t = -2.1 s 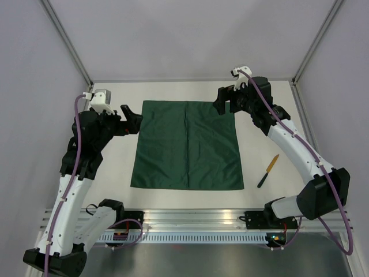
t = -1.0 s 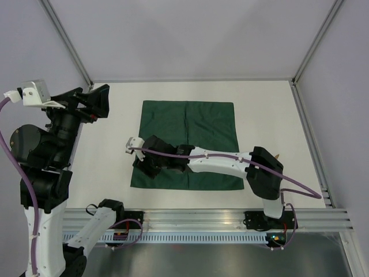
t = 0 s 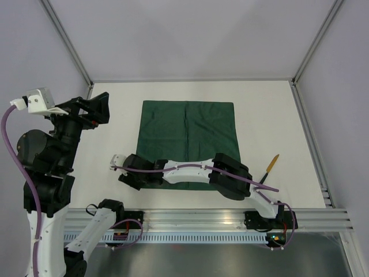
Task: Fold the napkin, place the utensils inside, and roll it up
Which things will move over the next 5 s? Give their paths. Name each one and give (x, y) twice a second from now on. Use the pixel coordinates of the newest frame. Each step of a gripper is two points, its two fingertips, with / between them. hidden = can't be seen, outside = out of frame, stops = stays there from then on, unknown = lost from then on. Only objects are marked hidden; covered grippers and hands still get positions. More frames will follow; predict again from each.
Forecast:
dark green cloth napkin: (188, 146) (188, 146) (188, 146) (185, 148) (182, 150) (186, 147) (192, 142) (197, 138) (199, 136) stops
robot's left gripper: (83, 95)/(106, 91) (85, 97)/(108, 93) (86, 98)/(109, 93) (87, 98)/(110, 94) (87, 99)/(110, 95) (92, 96)/(114, 92) (97, 93)/(120, 89) (101, 92)/(123, 88) (104, 92)/(125, 89) (106, 92)/(127, 89) (108, 92)/(128, 89)
robot's right gripper: (131, 183)/(135, 174) (132, 185)/(135, 177) (133, 181)/(133, 179) (132, 184)/(132, 184) (128, 182)/(128, 182) (141, 153)/(141, 153) (172, 124)/(172, 124) (192, 112)/(192, 112) (206, 110)/(206, 110) (212, 108)/(212, 108) (217, 106)/(217, 106)

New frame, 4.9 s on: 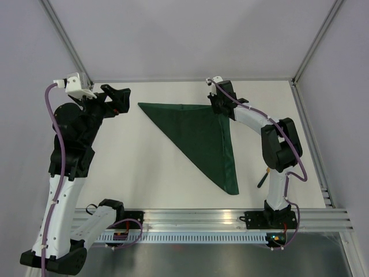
robot's left gripper: (107, 92)/(128, 89) (108, 92)/(129, 89) (108, 91)/(129, 88) (109, 92)/(130, 88) (111, 91)/(131, 88) (113, 94)/(133, 91) (116, 100)/(135, 96) (129, 108)/(145, 105) (134, 106)/(149, 102) stops
robot's right gripper: (217, 106)/(217, 106) (220, 105)/(220, 105) (220, 103)/(220, 103) (221, 101)/(221, 101) (223, 99)/(223, 99) (221, 103)/(225, 102) (232, 105)/(241, 103) (269, 137)/(278, 138) (268, 151)/(278, 151) (273, 169)/(281, 161) (270, 177)/(273, 163)

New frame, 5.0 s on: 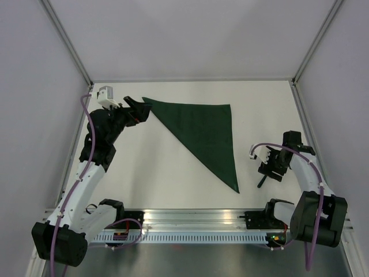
gold knife with dark handle: (268, 171) (268, 171) (268, 171) (268, 167) (267, 163) (266, 159) (265, 159) (266, 159) (267, 158) (268, 158) (263, 158)
robot's left gripper: (135, 107)/(150, 103) (134, 107)/(149, 102) (134, 107)/(149, 102) (134, 106)/(149, 102) (134, 105)/(149, 101) (133, 103)/(148, 99) (132, 103)/(147, 98) stops
robot's right gripper: (270, 177)/(274, 163) (267, 185)/(267, 169) (264, 182)/(264, 167) (262, 173)/(263, 161) (258, 158)/(261, 149) (257, 151)/(259, 144) (257, 151)/(261, 145) (258, 154)/(262, 150) (262, 152)/(262, 152) (262, 151)/(262, 151) (258, 152)/(258, 152)

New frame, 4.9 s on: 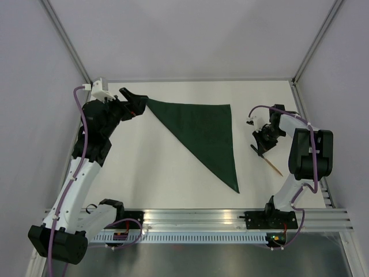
gold knife with dark handle: (267, 160) (250, 150) (225, 139) (195, 133) (187, 135) (184, 137) stops
robot's left gripper: (130, 101)/(146, 96) (131, 101)/(147, 96) (130, 97)/(146, 92) (129, 101)/(145, 95) (129, 101)/(145, 95) (130, 103)/(146, 97) (130, 104)/(146, 98) (130, 105)/(146, 99) (131, 105)/(148, 100) (158, 108)/(174, 112) (200, 153)/(212, 168)
robot's right gripper: (260, 154)/(260, 154) (253, 142)/(253, 142) (219, 131)/(219, 131) (190, 127)/(190, 127) (182, 129)/(182, 129) (179, 130)/(179, 130) (179, 134)/(179, 134) (177, 134)/(180, 132) (175, 132)/(181, 129) (213, 105)/(220, 102) (250, 108)/(259, 107)

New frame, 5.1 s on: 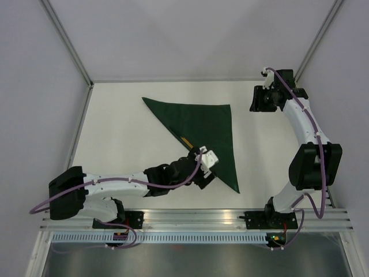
robot's left gripper: (204, 158)/(215, 174) (224, 180)/(230, 196) (230, 182)/(234, 195) (233, 184)/(236, 194) (235, 187)/(237, 191) (238, 187)/(238, 187) (237, 186)/(237, 186) (238, 185)/(239, 190) (238, 187)/(240, 194) (239, 189)/(240, 194) (239, 189)/(239, 189)
robot's right gripper: (251, 109)/(259, 109) (254, 111)/(262, 112) (255, 112)/(263, 112) (255, 112)/(263, 112) (255, 112)/(263, 113) (255, 112)/(262, 113) (255, 112)/(263, 113) (255, 114)/(262, 114) stops

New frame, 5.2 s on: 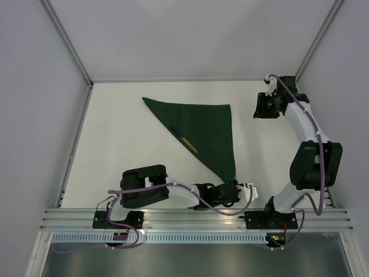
dark green cloth napkin: (202, 134) (202, 133) (201, 131) (199, 128) (198, 126) (197, 125) stops
robot's left gripper: (238, 188)/(238, 188) (240, 177)/(240, 177) (230, 153)/(230, 153) (211, 136)/(211, 136) (192, 125)/(192, 125) (185, 126)/(185, 126) (179, 123)/(179, 123) (177, 123)/(177, 123) (175, 121)/(175, 121) (174, 123)/(174, 123) (169, 122)/(172, 121)

